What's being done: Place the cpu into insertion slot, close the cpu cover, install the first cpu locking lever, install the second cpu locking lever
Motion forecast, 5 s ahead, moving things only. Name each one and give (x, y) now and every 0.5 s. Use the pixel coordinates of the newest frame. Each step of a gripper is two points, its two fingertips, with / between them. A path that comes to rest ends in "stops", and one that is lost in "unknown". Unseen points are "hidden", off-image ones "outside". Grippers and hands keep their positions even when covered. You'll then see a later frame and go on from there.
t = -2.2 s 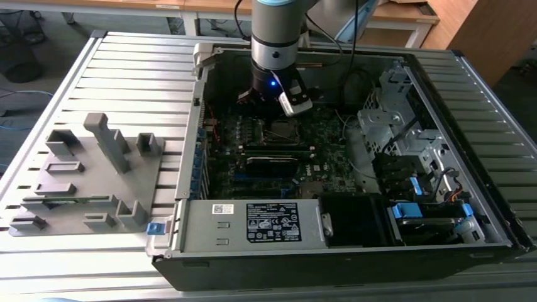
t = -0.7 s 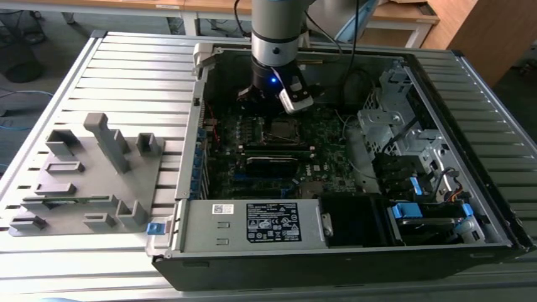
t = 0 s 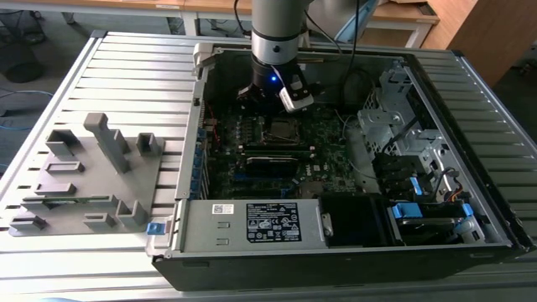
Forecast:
gripper: (272, 127)/(272, 127) (275, 127)/(274, 127) (281, 126)/(281, 126) (284, 126)/(283, 126) stops

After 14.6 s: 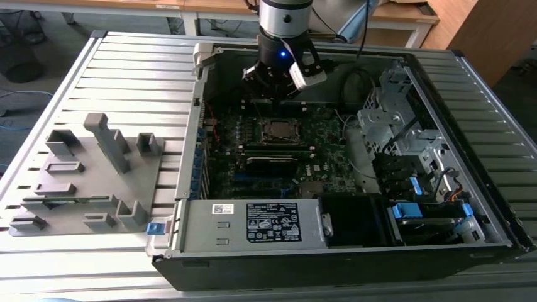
gripper: (278, 112)/(278, 112) (275, 113)/(275, 113) (272, 113)/(272, 113) (270, 113)/(270, 113) (269, 113)/(268, 113) (269, 112)/(268, 112) (269, 112)/(268, 112) (268, 113)/(268, 113) (266, 113)/(265, 113) (263, 113)/(263, 113) (259, 113)/(258, 113)

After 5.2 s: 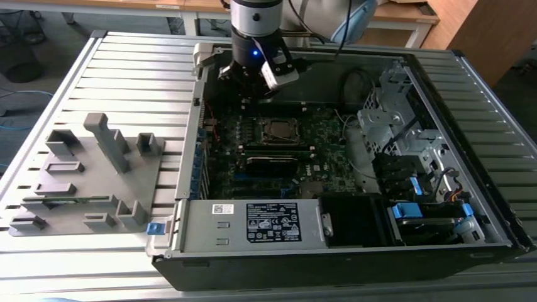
gripper: (258, 113)/(258, 113) (258, 112)/(258, 112) (258, 111)/(258, 111) (255, 111)/(255, 111) (252, 111)/(252, 111) (251, 108)/(251, 108) stops

